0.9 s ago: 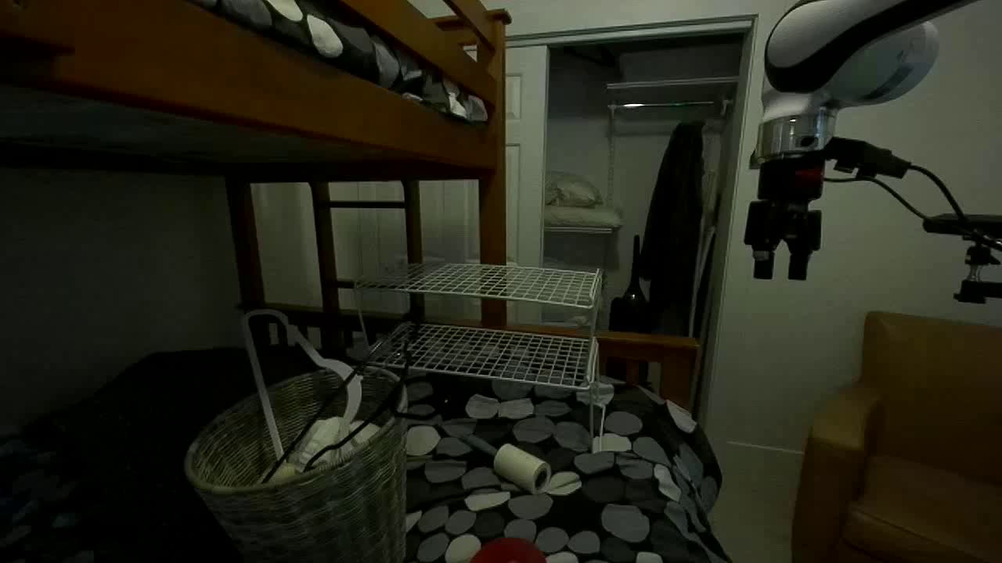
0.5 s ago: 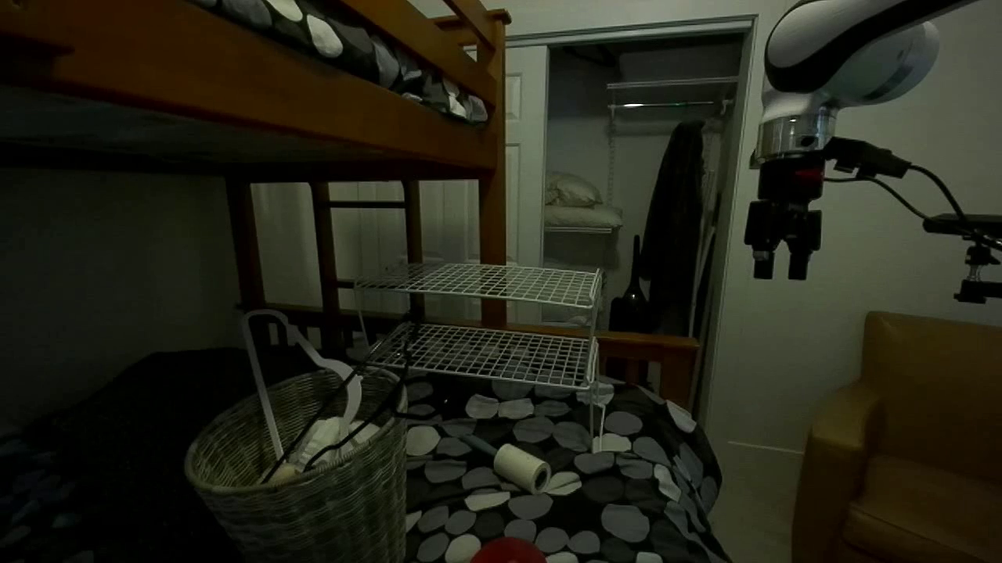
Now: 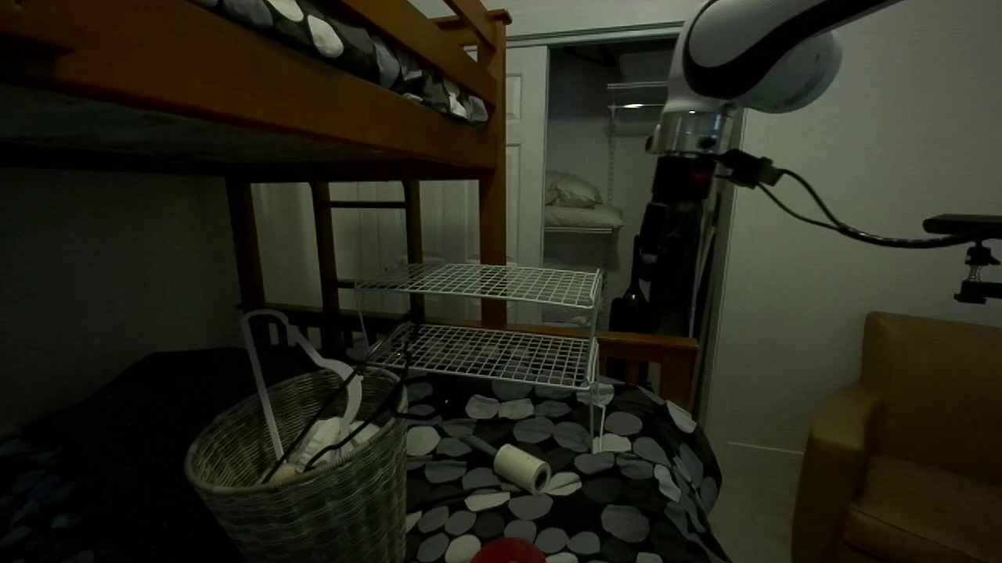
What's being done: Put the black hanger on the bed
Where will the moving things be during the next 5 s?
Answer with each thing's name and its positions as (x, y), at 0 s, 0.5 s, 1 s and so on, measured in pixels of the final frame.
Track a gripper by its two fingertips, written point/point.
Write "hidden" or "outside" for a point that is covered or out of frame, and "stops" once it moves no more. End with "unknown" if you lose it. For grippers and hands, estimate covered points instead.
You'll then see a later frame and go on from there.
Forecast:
black hanger: (357, 410) (357, 410) (357, 410) (357, 410) (357, 410) (357, 410) (357, 410) (360, 403) (336, 352) (319, 342) (279, 419)
gripper: (672, 273)/(650, 281) (639, 274)/(615, 282) (596, 322)/(563, 312) (523, 364)/(489, 340) (477, 344)/(446, 310) (448, 339)/(419, 310) (404, 345)/(390, 331) (401, 330)/(400, 329) (394, 294)/(394, 294) (366, 276)/(366, 275) (342, 302)/(342, 301)

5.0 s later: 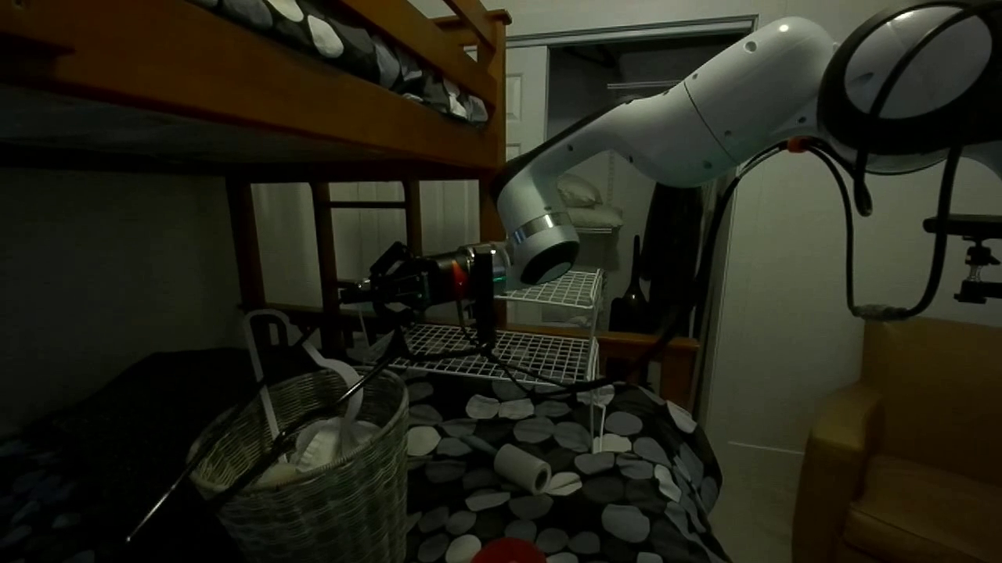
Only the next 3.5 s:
black hanger: (279, 419) (241, 448) (216, 507) (222, 518) (266, 497) (285, 494) hidden hidden
gripper: (342, 302)/(342, 301) (251, 346)/(251, 344) (160, 424)/(159, 423) (147, 466)/(126, 436) (214, 419)/(173, 368) (301, 371)/(267, 324) (355, 361)/(320, 314) (398, 389)/(355, 351)

